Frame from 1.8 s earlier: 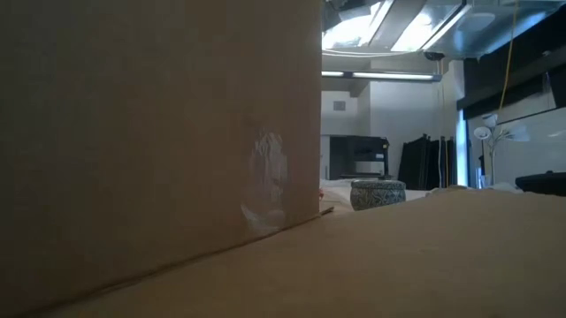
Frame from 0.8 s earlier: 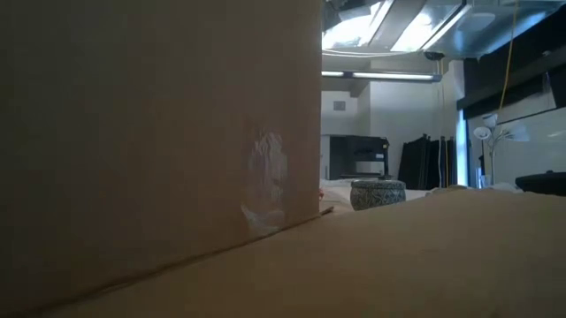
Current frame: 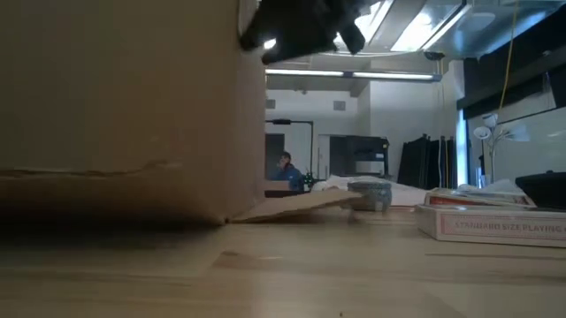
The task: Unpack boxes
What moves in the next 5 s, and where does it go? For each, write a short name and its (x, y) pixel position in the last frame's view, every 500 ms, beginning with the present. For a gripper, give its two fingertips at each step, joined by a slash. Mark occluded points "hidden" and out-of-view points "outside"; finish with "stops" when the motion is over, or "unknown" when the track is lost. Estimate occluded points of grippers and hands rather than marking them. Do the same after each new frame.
brown cardboard box: (133, 110) (148, 110) (163, 110) stops
red utility knife: hidden hidden hidden hidden hidden hidden (496, 254) (426, 242) (393, 248) (376, 256) (422, 254)
red and white playing card box: (504, 225) (504, 225) (504, 225) (504, 225) (504, 225) (503, 225) (502, 223) (502, 223) (495, 222) (483, 219) (483, 218)
robot's left gripper: outside (151, 6)/(151, 5) outside outside outside (215, 42)/outside (262, 137)/(267, 129) (306, 123)/(315, 115) (294, 227)/(296, 228) (328, 211)/(328, 172) (265, 80)/(246, 27)
robot's right gripper: (241, 58)/(261, 69) (288, 60)/(304, 63) outside outside outside outside (364, 238)/(359, 221) (533, 120)/(470, 150) outside/(544, 314) (406, 264)/(405, 242) (483, 116)/(461, 129)

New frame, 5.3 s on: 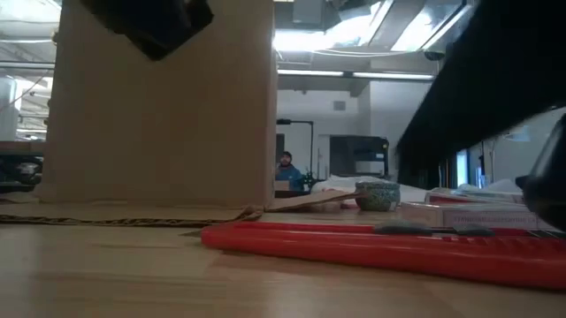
red utility knife: (411, 252) (405, 250) (399, 249) (399, 249) (400, 249) (395, 246) (380, 104) hidden (347, 31) (338, 42) (327, 44)
robot's left gripper: (184, 65)/(135, 13) (168, 71)/(112, 14) (195, 70)/(154, 15) (218, 75)/(189, 27) (225, 64)/(198, 12) (224, 61)/(197, 6) outside outside outside (236, 29)/(240, 22) (243, 38)/(249, 30)
robot's right gripper: (409, 165)/(410, 174) (414, 187)/(406, 204) (391, 258)/(388, 241) (378, 304)/(377, 265) (367, 314)/(373, 282) (358, 293)/(364, 276) (346, 112)/(352, 127) outside (351, 18)/(355, 22) (339, 48)/(340, 51) (330, 45)/(331, 48)

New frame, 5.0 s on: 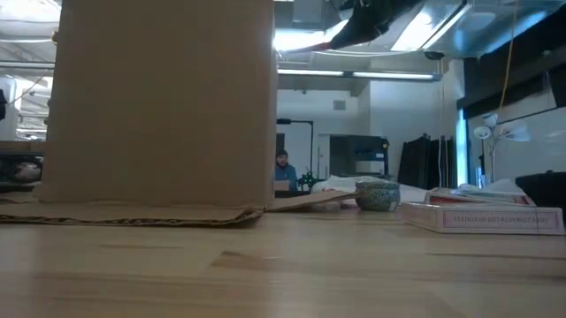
brown cardboard box: (163, 110) (160, 110) (161, 110) (158, 108) (150, 110) (151, 109) (159, 108) (165, 110) (176, 110) (173, 110) (170, 110)
red utility knife: (327, 44) (322, 47) (322, 48) (320, 48) (320, 47) (319, 49) (318, 53) (327, 57) (373, 188) (386, 204) (396, 216)
patterned ceramic jar: (378, 196) (378, 196) (378, 196) (378, 196) (378, 196) (378, 196) (378, 196) (379, 196) (403, 196) (407, 197) (410, 197)
robot's left gripper: (243, 38)/(249, 30) (243, 38)/(248, 31) (243, 38)/(247, 31) (245, 41)/(250, 34) (256, 6)/outside outside (247, 15)/(249, 10) (256, 25)/(260, 22) (260, 28)/(265, 26) (260, 26)/(265, 22) outside
robot's right gripper: (330, 45)/(331, 48) (324, 47)/(326, 50) (325, 52)/(327, 54) (321, 48)/(323, 52) (319, 47)/(319, 53) (319, 49)/(319, 54) (320, 53)/(321, 58) (326, 53)/(325, 57) (328, 23)/(325, 28) (368, 69)/(364, 77) (382, 92)/(371, 108)

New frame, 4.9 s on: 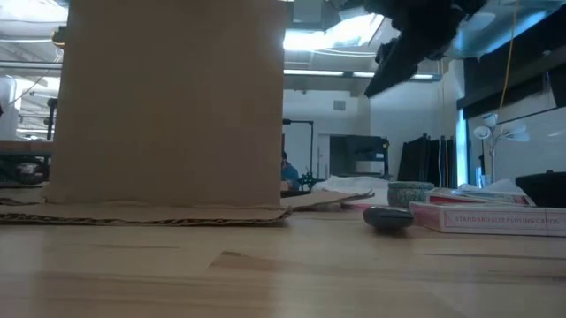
red utility knife: (396, 216) (396, 216) (396, 216) (394, 216) (424, 214) (426, 221) (426, 221) (424, 218) (426, 218) (438, 214) (455, 229)
robot's left gripper: outside outside (206, 54)/(198, 36) (319, 170)/(328, 169) (381, 234)/(396, 231) (358, 162)/(373, 147) (357, 170)/(362, 168) (357, 219)/(354, 225) (355, 247)/(354, 254) (356, 206)/(356, 206) (366, 187)/(367, 186)
robot's right gripper: (379, 80)/(368, 96) (411, 157)/(398, 165) (388, 183)/(388, 185) (401, 210)/(395, 204) (382, 204)/(376, 194) (411, 144)/(396, 148) (423, 167)/(411, 172) (415, 167)/(409, 173) (402, 158)/(399, 164) (431, 125)/(414, 142) (452, 115)/(424, 130)

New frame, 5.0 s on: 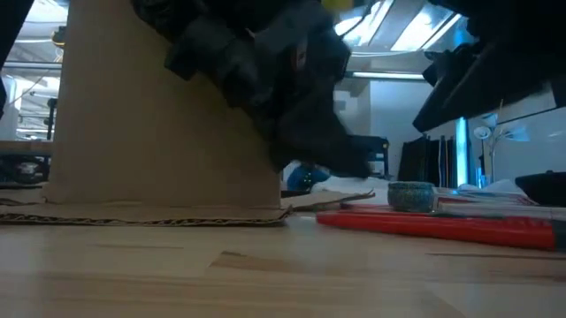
red utility knife: (455, 229) (459, 230) (450, 228) (441, 227) (432, 226) (432, 226) (431, 226) (428, 217) (435, 178) (406, 67) hidden
robot's left gripper: (366, 187)/(367, 186) (383, 171)/(387, 160) (379, 209)/(379, 214) (372, 240)/(379, 246) (373, 241)/(387, 239) (377, 239)/(391, 236) (378, 238)/(393, 234) (379, 238)/(394, 234) (340, 142)/(341, 119) (266, 24)/outside outside
robot's right gripper: (452, 115)/(424, 130) (501, 132)/(470, 152) (443, 211)/(436, 216) (447, 241)/(436, 235) (430, 244)/(425, 235) (429, 272)/(426, 249) (413, 272)/(413, 255) (412, 267)/(412, 255) (410, 220)/(408, 215) (412, 62)/(407, 78) outside

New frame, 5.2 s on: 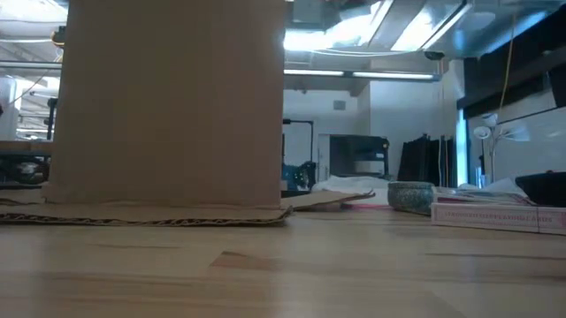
brown cardboard box: (170, 110) (162, 106) (157, 110) (157, 110) (157, 110) (157, 110) (157, 110) (154, 109) (155, 107) (158, 106) (167, 110)
red utility knife: hidden (346, 34) (334, 33) (330, 36) (326, 39) (322, 42) (320, 42) (317, 44) (314, 48) (318, 49) (324, 40)
robot's left gripper: outside (220, 28)/(222, 18) outside outside (231, 5)/outside (230, 11)/outside (230, 12)/outside (230, 12)/outside (248, 21)/(253, 8) (258, 35)/(264, 25) (261, 39)/(269, 32)
robot's right gripper: outside (341, 32)/(341, 36) (329, 33)/(328, 38) (321, 41)/(321, 45) (322, 41)/(322, 45) (325, 44)/(325, 48) (323, 40)/(323, 44) (316, 43)/(316, 47) (313, 44)/(313, 49) (313, 43)/(312, 48) (319, 34)/(314, 42)

